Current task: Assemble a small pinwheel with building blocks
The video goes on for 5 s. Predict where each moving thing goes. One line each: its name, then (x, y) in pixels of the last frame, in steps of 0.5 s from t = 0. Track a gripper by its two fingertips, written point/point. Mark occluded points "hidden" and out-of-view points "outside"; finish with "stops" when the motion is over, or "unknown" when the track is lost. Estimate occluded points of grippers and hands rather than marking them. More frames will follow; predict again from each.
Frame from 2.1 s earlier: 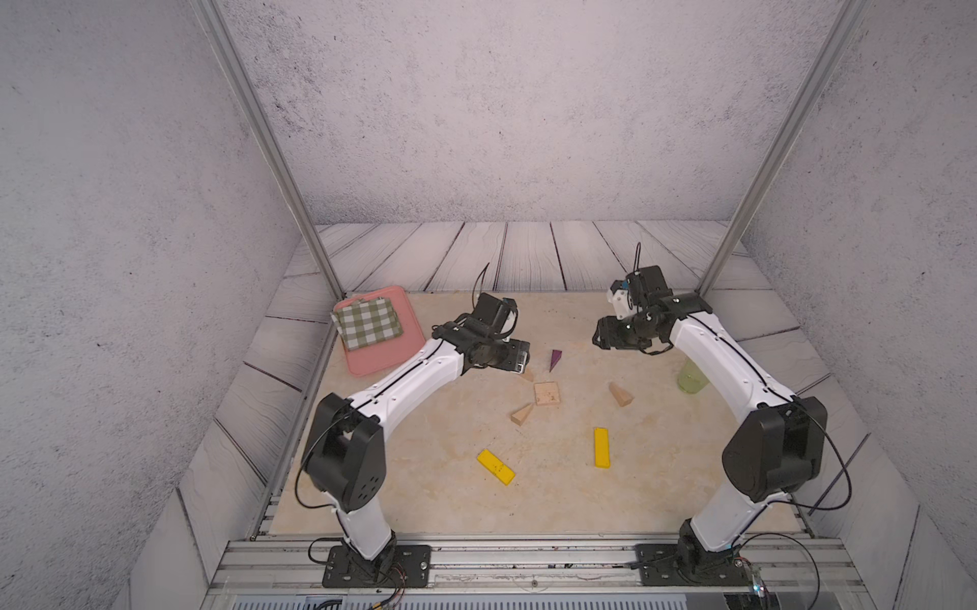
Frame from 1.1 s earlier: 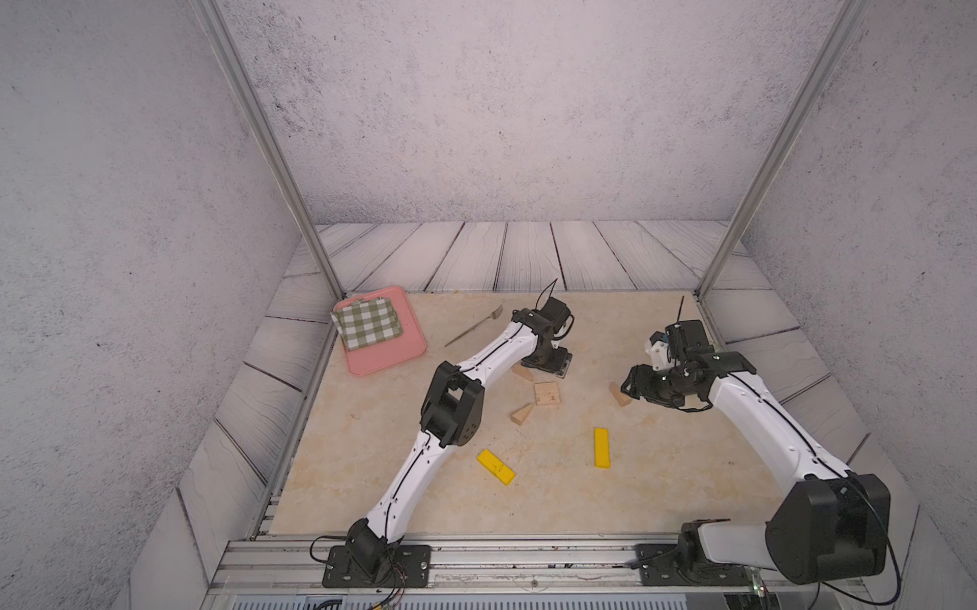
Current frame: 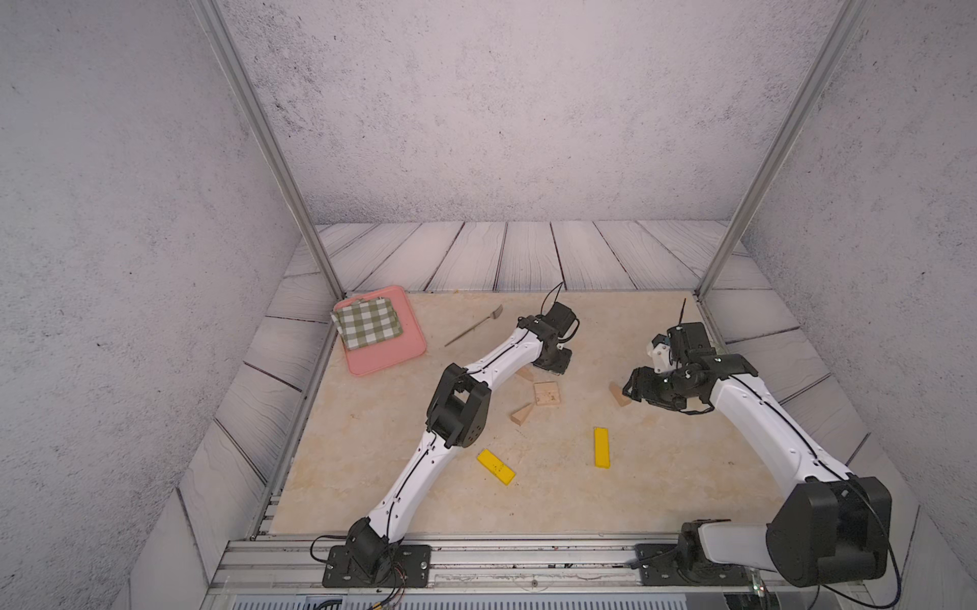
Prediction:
natural wood wedge block: (620, 393) (620, 393) (620, 393) (620, 393) (620, 393) (620, 393) (620, 393) (621, 395) (599, 405) (583, 413) (579, 415)
robot's left gripper: (552, 365)/(561, 368) (556, 368)/(560, 369) (560, 371)/(563, 373) (557, 374)/(567, 378) (551, 367)/(571, 375) (505, 349)/(530, 352) (468, 397)/(494, 397) (466, 409)/(492, 408) stops
robot's right gripper: (624, 392)/(646, 398) (624, 394)/(646, 400) (624, 397)/(646, 403) (624, 397)/(646, 403) (626, 393)/(648, 400) (627, 395)/(650, 397) (611, 389)/(632, 384) (616, 398)/(624, 395) (591, 412)/(597, 407) (576, 419)/(583, 413) (569, 417)/(580, 406)

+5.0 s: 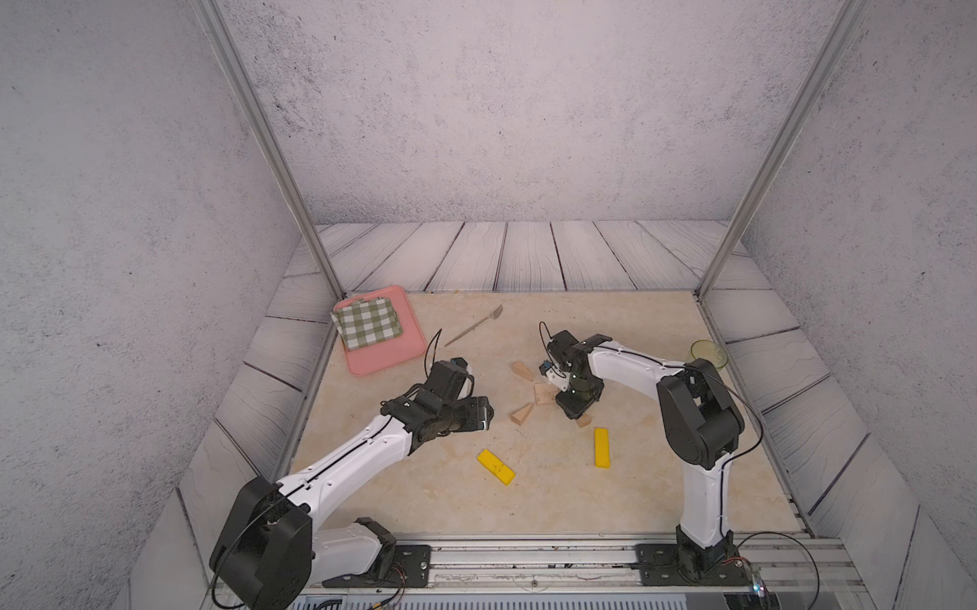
robot's left gripper: (467, 414)/(492, 413) (467, 415)/(492, 413) (467, 416)/(492, 414) (467, 416)/(492, 414) (467, 416)/(492, 414) (467, 416)/(493, 414) (467, 416)/(493, 414) (467, 416)/(493, 414) (467, 416)/(493, 414) (459, 409)/(485, 405) (409, 419)/(435, 404)
robot's right gripper: (570, 417)/(581, 406) (575, 425)/(589, 414) (581, 424)/(594, 415) (581, 422)/(593, 414) (577, 416)/(589, 409) (576, 415)/(585, 409) (573, 410)/(579, 406) (571, 410)/(576, 406) (568, 411)/(575, 405) (558, 396)/(574, 384) (503, 452)/(520, 433)

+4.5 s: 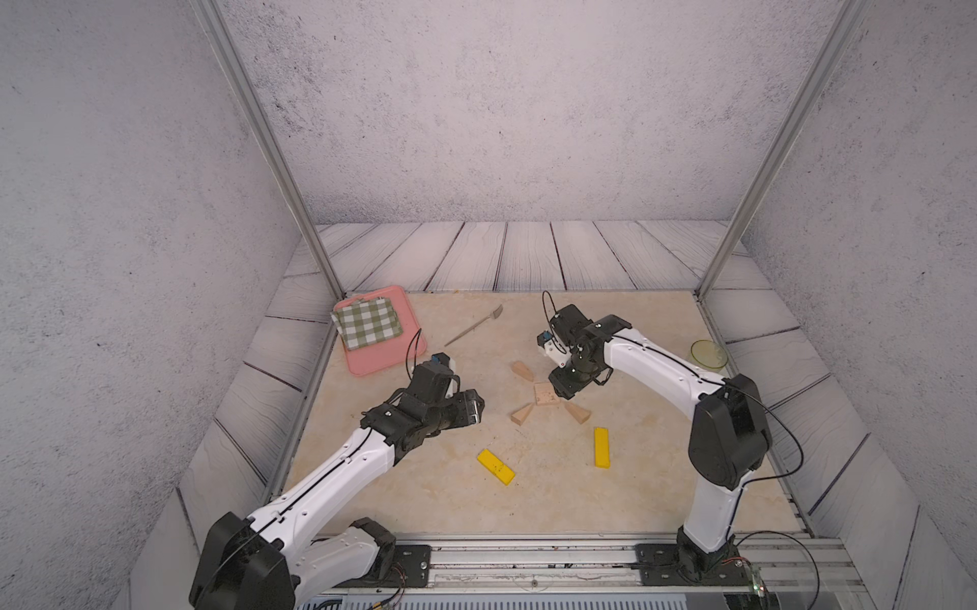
yellow rectangular block: (496, 467) (496, 467) (494, 468) (506, 465) (531, 459) (561, 450) (566, 449) (562, 452) (558, 455) (557, 444) (556, 428)
robot's left gripper: (456, 408)/(483, 403) (408, 421)/(434, 405) (404, 434)/(428, 415) (404, 437)/(427, 417) (404, 437)/(428, 417) (409, 436)/(432, 417) stops
robot's right gripper: (556, 395)/(572, 383) (502, 455)/(518, 435) (491, 468)/(507, 450) (490, 472)/(500, 462) (517, 465)/(521, 460) (573, 444)/(579, 440) (559, 445)/(571, 436) (546, 450)/(561, 441) (551, 460)/(568, 450) (560, 444)/(572, 441) (549, 427)/(561, 426)

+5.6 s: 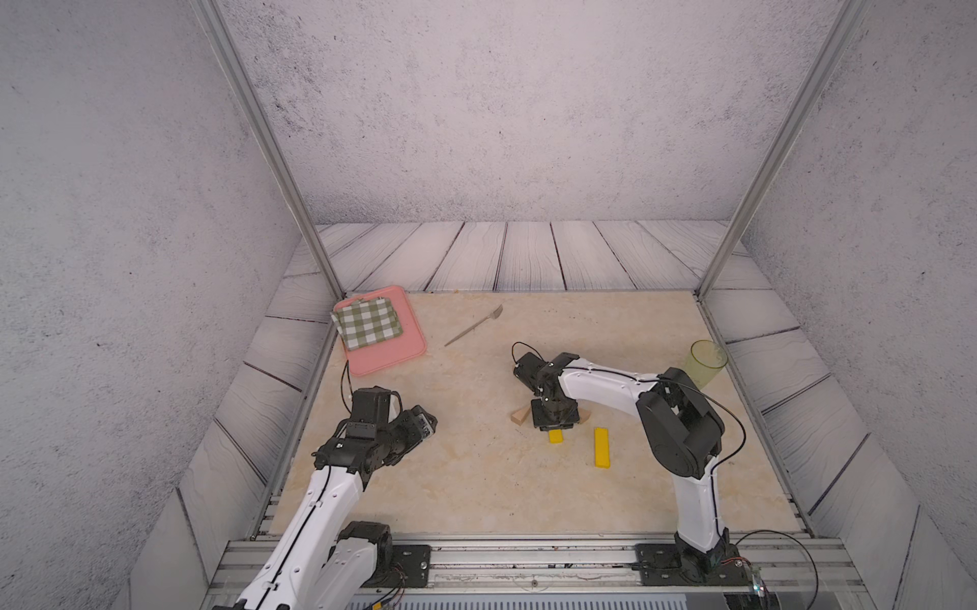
yellow rectangular block: (601, 447) (601, 447) (601, 447) (601, 447) (601, 447) (601, 447) (601, 447) (599, 446) (584, 442) (569, 449) (562, 458)
robot's right gripper: (548, 428)/(560, 427) (546, 426)/(561, 425) (547, 423)/(559, 422) (547, 424)/(560, 423) (545, 424)/(562, 423) (557, 406)/(579, 405) (593, 450)/(617, 450) (589, 451)/(607, 453) (585, 448)/(598, 449) (558, 456)/(571, 455) (554, 469)/(568, 468)

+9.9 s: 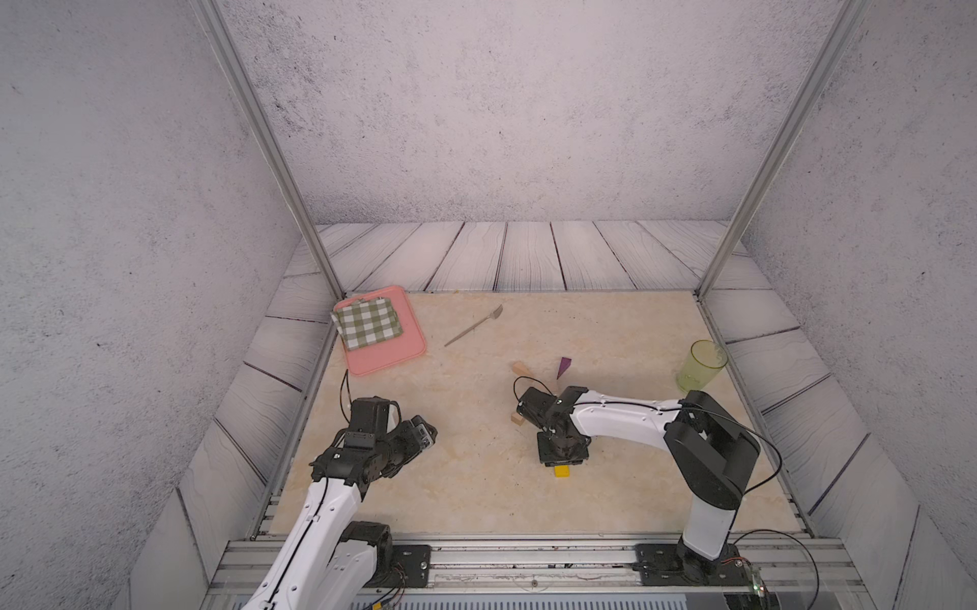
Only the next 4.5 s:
robot's left gripper: (410, 452)/(435, 431) (410, 452)/(435, 431) (410, 452)/(435, 431) (400, 433)/(430, 415) (368, 397)/(408, 390) (371, 378)/(409, 374) stops
robot's right gripper: (553, 461)/(568, 460) (551, 460)/(567, 459) (549, 460)/(568, 458) (576, 381)/(614, 385) (651, 393)/(693, 399) (645, 379)/(684, 385) (644, 371)/(682, 376) stops

